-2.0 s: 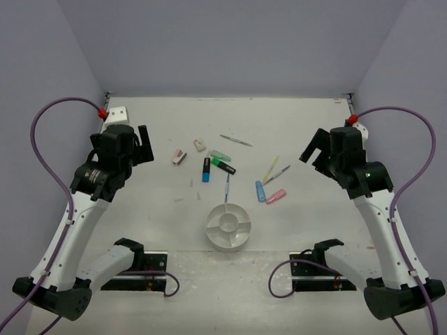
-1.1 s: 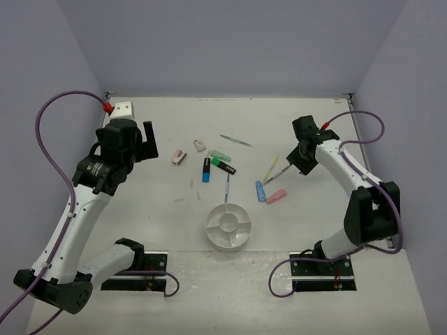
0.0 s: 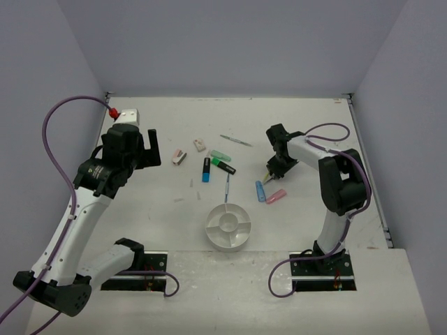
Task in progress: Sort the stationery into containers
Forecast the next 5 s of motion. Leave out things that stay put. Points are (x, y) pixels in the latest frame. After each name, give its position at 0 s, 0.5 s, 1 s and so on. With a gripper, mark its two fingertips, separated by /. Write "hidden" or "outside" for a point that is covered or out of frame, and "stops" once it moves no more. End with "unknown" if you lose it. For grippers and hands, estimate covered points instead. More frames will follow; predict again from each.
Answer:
purple pen: (277, 174) (277, 173) (291, 134) (286, 144) (280, 156) (279, 160) (279, 160) (279, 159) (281, 159) (266, 159) (244, 162)
clear pen cap: (179, 200) (179, 200) (179, 200) (179, 200) (179, 200) (179, 200) (179, 200) (179, 200) (178, 199) (195, 163) (225, 109)
robot's left gripper: (126, 156)/(155, 153) (127, 156)/(156, 154) (155, 168)/(180, 163) (166, 180)/(189, 185) (171, 184)/(187, 196) (175, 192)/(186, 201) (174, 194)/(182, 201) (175, 196)/(180, 200) (178, 198)/(178, 198) (194, 157)/(194, 158) (226, 109)/(226, 109)
robot's right gripper: (273, 175)/(276, 178) (276, 174)/(277, 174) (288, 139)/(289, 139) (286, 149)/(287, 149) (280, 160)/(281, 160) (279, 164)/(280, 164) (279, 164)/(280, 164) (279, 163)/(280, 163) (281, 163)/(282, 163) (265, 163)/(266, 163) (245, 167)/(245, 167)

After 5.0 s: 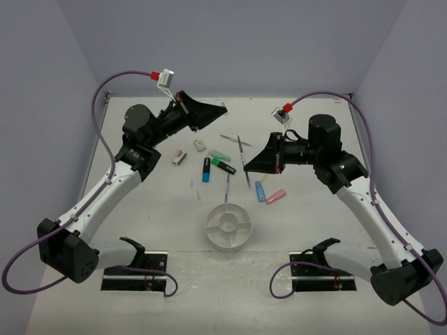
purple pen: (244, 162) (243, 158) (242, 156) (242, 156) (241, 152) (240, 149) (240, 148) (241, 146) (240, 135) stops
clear pen cap: (225, 109) (227, 114) (231, 119) (232, 120) (234, 122) (234, 122) (233, 123) (233, 123) (234, 111) stops
robot's left gripper: (225, 108)/(225, 108) (227, 114)/(227, 114) (232, 119)/(231, 119) (233, 119)/(233, 119) (235, 121)/(235, 121) (236, 123)/(236, 123) (235, 124)/(235, 124) (235, 126)/(235, 126) (238, 134)/(239, 134) (239, 126)/(240, 127) (241, 125)/(241, 125)
robot's right gripper: (245, 167)/(245, 167) (244, 165)/(244, 165) (242, 162)/(242, 162) (242, 161)/(243, 161) (242, 158)/(242, 158) (242, 154)/(242, 154) (242, 154)/(242, 154) (243, 152)/(243, 152) (241, 139)/(242, 138) (240, 143)/(240, 142) (237, 144)/(239, 142)

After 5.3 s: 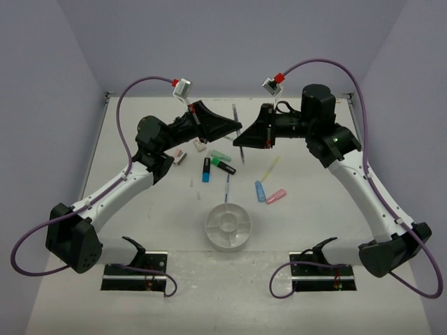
purple pen: (239, 135) (240, 137) (240, 143) (241, 146) (235, 135) (230, 129) (226, 141) (237, 162) (240, 185) (235, 198) (232, 211)
clear pen cap: (235, 110) (235, 113) (234, 119) (235, 121) (226, 112) (219, 104) hidden (247, 147) (252, 166) hidden hidden
robot's left gripper: (241, 124)/(241, 125) (238, 118)/(242, 126) (236, 112)/(238, 119) (238, 115)/(238, 116) (233, 107)/(233, 107) (220, 99)/(221, 99) (246, 114)/(246, 114) (206, 97)/(227, 103) (178, 124)/(204, 122) (176, 136)/(201, 134) (174, 140)/(199, 137)
robot's right gripper: (234, 142)/(234, 142) (235, 144)/(235, 144) (236, 150)/(236, 150) (237, 153)/(237, 153) (232, 142)/(232, 142) (224, 126)/(224, 125) (222, 143)/(222, 142) (232, 163)/(233, 162) (235, 191)/(236, 190) (231, 202)/(232, 201) (230, 209)/(236, 202)

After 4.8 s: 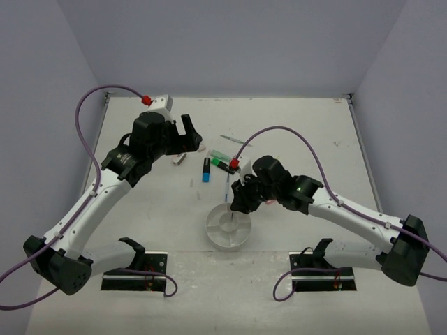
purple pen: (234, 206) (229, 216) stops
yellow pen: hidden hidden (270, 169) (270, 169) (270, 169) (270, 170) (268, 166) (274, 142) (274, 145) (272, 151) (262, 159)
clear pen cap: (191, 183) (191, 183) (191, 183) (191, 183) (191, 183) (191, 183) (191, 183) (191, 183) (191, 183) (191, 183) (195, 165)
robot's left gripper: (175, 140)/(200, 138) (172, 141)/(196, 139) (166, 151)/(191, 146) (169, 160)/(194, 157) (172, 161)/(196, 159) (172, 161)/(196, 160) (173, 161)/(197, 160) (181, 172)/(197, 170) (185, 180)/(192, 179) (188, 181)/(193, 181) (188, 181)/(188, 181)
robot's right gripper: (231, 207)/(234, 204) (236, 188)/(243, 182) (269, 167)/(279, 170) (269, 166)/(276, 169) (267, 168)/(272, 170) (269, 170)/(270, 171) (269, 159)/(270, 159) (273, 130)/(274, 130) (274, 152)/(275, 152) (273, 154)/(274, 154) (266, 160)/(267, 160)

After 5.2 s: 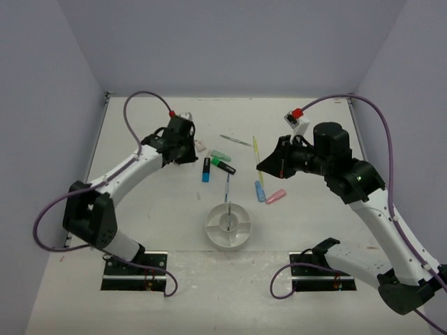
yellow pen: (258, 162) (234, 174) (234, 162) (232, 158) (230, 156) (231, 156) (231, 157) (232, 156) (231, 154) (227, 145) (226, 136)
clear pen cap: (196, 158) (213, 106) (220, 114) (222, 120) (223, 122) (224, 122) (224, 120) (224, 122) (223, 122) (221, 118) (221, 111)
robot's left gripper: (195, 158)/(195, 158) (212, 103)/(212, 103) (219, 111)/(219, 111) (222, 117)/(222, 117) (223, 120)/(223, 120) (223, 117)/(223, 117) (223, 116)/(223, 116) (223, 120)/(223, 120) (224, 121)/(224, 121) (222, 118)/(222, 119) (225, 121)/(226, 121)
robot's right gripper: (258, 166)/(259, 165) (235, 178)/(235, 177) (234, 166)/(234, 166) (232, 162)/(233, 162) (231, 160)/(231, 160) (231, 161)/(232, 160) (232, 161)/(232, 161) (232, 161)/(233, 161) (231, 156)/(232, 156) (228, 148)/(229, 148) (225, 143)/(226, 143)

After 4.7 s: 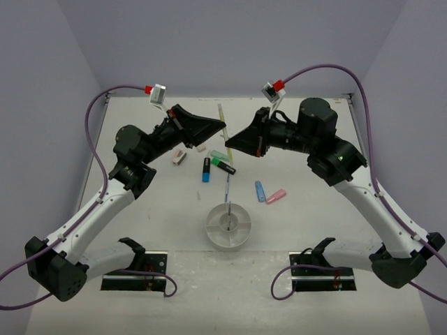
yellow pen: (226, 136) (226, 137) (225, 137) (226, 143) (227, 146) (227, 144) (221, 135) (221, 132) (223, 136) (233, 150) (243, 160)
clear pen cap: (220, 110) (221, 112) (221, 112) (221, 118) (222, 122) (222, 120) (213, 110) (214, 108) (217, 113) (227, 129) (235, 141)
robot's left gripper: (223, 121)/(224, 122) (227, 121)/(228, 122) (228, 121)/(228, 121) (220, 103)/(226, 113) (224, 109)/(225, 113) (228, 116)/(228, 117) (218, 103)/(218, 104) (220, 103)/(220, 103) (220, 108)/(220, 108) (230, 118)/(230, 118) (239, 140)/(239, 140)
robot's right gripper: (226, 142)/(227, 142) (226, 143)/(226, 143) (218, 141)/(218, 140) (219, 150)/(219, 150) (221, 153)/(221, 153) (221, 150)/(221, 149) (212, 133)/(213, 133) (213, 133)/(213, 133) (213, 137)/(214, 136) (223, 148)/(223, 148) (237, 164)/(238, 163)

